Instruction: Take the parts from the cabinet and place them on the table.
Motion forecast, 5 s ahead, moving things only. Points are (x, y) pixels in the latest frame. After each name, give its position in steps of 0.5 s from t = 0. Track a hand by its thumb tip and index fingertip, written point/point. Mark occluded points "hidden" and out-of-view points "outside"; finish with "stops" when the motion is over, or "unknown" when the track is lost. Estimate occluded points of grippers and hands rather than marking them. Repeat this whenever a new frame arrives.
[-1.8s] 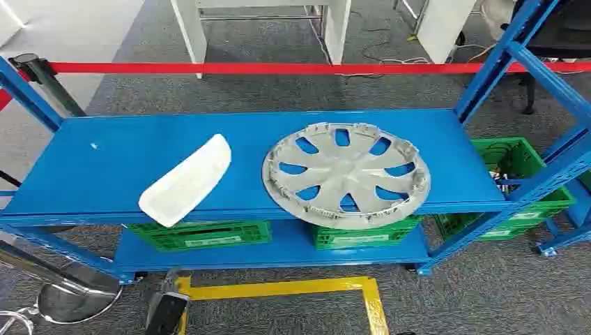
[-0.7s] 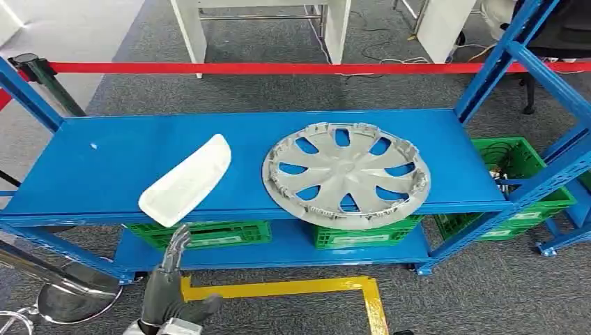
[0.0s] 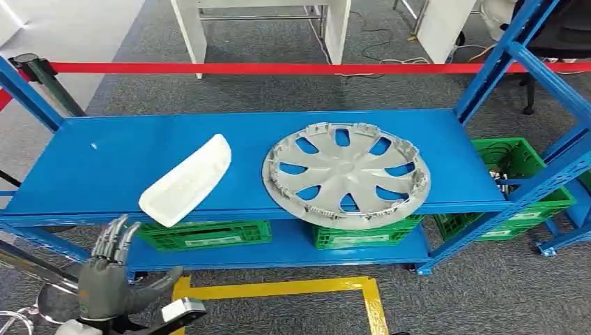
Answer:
left robot hand: (180, 268)/(139, 223) (100, 274)/(42, 223) (70, 273)/(18, 225) (98, 264)/(58, 217) (125, 255)/(98, 208) (144, 248)/(127, 202) (150, 244)/(141, 199) (156, 240)/(155, 195) (154, 237)/(155, 193) (151, 234)/(152, 190) (148, 231)/(149, 189)

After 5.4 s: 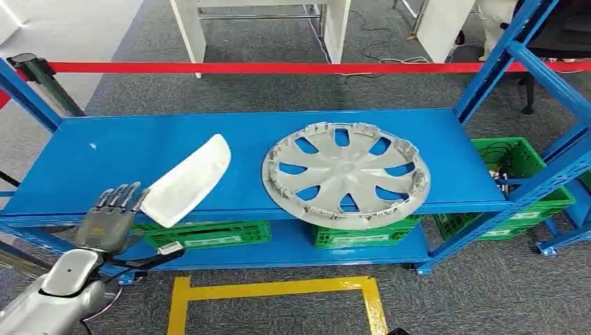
white curved plastic cover: (187, 182) (187, 182) (186, 182) (176, 181) (164, 174) (120, 144) (72, 124) (49, 125) (45, 138) (50, 149) (55, 149)
left robot hand: (148, 231)/(149, 190) (167, 230)/(176, 190) (173, 223)/(181, 200) (173, 220)/(178, 208) (169, 217)/(170, 204) (140, 200)/(119, 192) (108, 188)/(68, 188) (90, 188)/(41, 190) (82, 193)/(28, 193) (85, 204)/(34, 202) (91, 205)/(43, 204)

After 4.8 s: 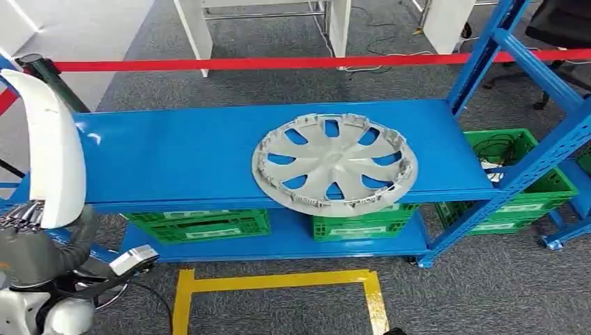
white curved plastic cover: (54, 151) (58, 146) (39, 158) (21, 169) (2, 180) (0, 190) (0, 194) (4, 185) (9, 173) (10, 165) (10, 167)
left robot hand: (90, 207)/(41, 205) (92, 202)/(45, 201) (73, 211)/(30, 211) (54, 221)/(15, 221) (34, 230)/(0, 231) (23, 228)/(0, 231) (20, 227)/(0, 230) (29, 222)/(1, 225) (42, 217)/(2, 219) (47, 212)/(1, 214) (48, 216)/(2, 218)

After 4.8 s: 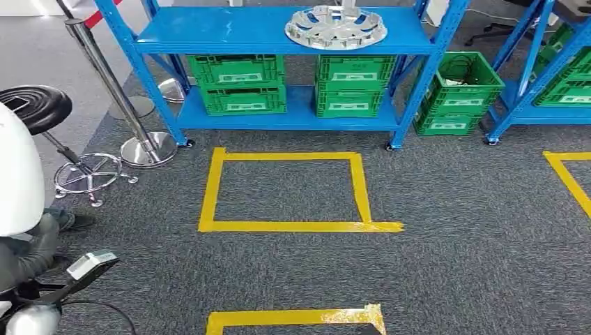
white curved plastic cover: (11, 165) (9, 170) (9, 168) (9, 165) (9, 162) (11, 159) (20, 152) (25, 145) (38, 134) (54, 137) (60, 137)
left robot hand: (49, 214)/(3, 216) (46, 219)/(1, 221) (44, 217)/(1, 218) (44, 214)/(1, 216) (44, 212)/(0, 214) (46, 209)/(1, 211) (54, 206)/(5, 204) (58, 201)/(6, 197) (69, 191)/(16, 185) (83, 192)/(32, 187) (89, 193)/(41, 187)

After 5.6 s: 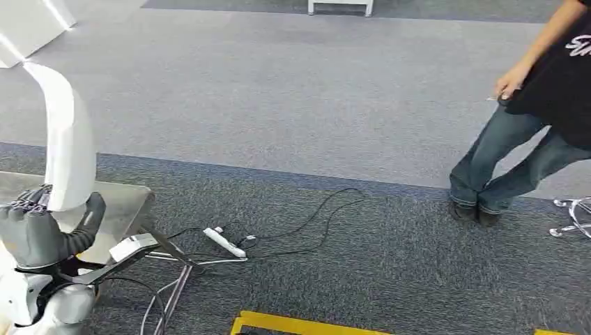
white curved plastic cover: (68, 138) (74, 132) (79, 129) (78, 122) (81, 120) (85, 119) (89, 118) (83, 118) (78, 122) (73, 126) (64, 133)
left robot hand: (96, 193)/(51, 188) (100, 186)/(56, 180) (104, 184)/(62, 176) (105, 178)/(62, 170) (107, 176)/(65, 168) (110, 176)/(68, 167) (113, 175)/(72, 167) (108, 174)/(66, 165) (105, 165)/(78, 152) (102, 157)/(90, 139) (93, 159)/(86, 140)

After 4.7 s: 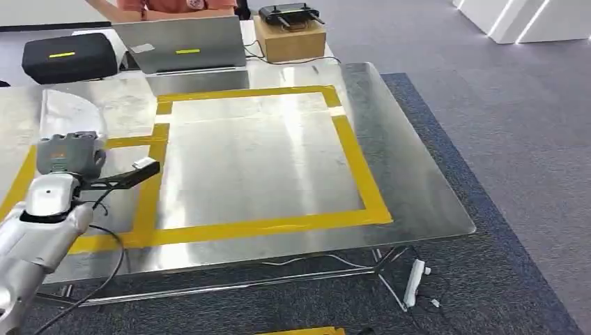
white curved plastic cover: (71, 128) (60, 136) (49, 145) (54, 157) (69, 173) (81, 185) (81, 187) (81, 188) (90, 173) (100, 154) (111, 134)
left robot hand: (101, 154)/(94, 134) (87, 162)/(81, 143) (74, 171)/(68, 152) (76, 179)/(62, 154) (89, 185)/(62, 152) (100, 191)/(62, 150) (108, 191)/(68, 149) (116, 191)/(74, 147) (117, 193)/(76, 148) stops

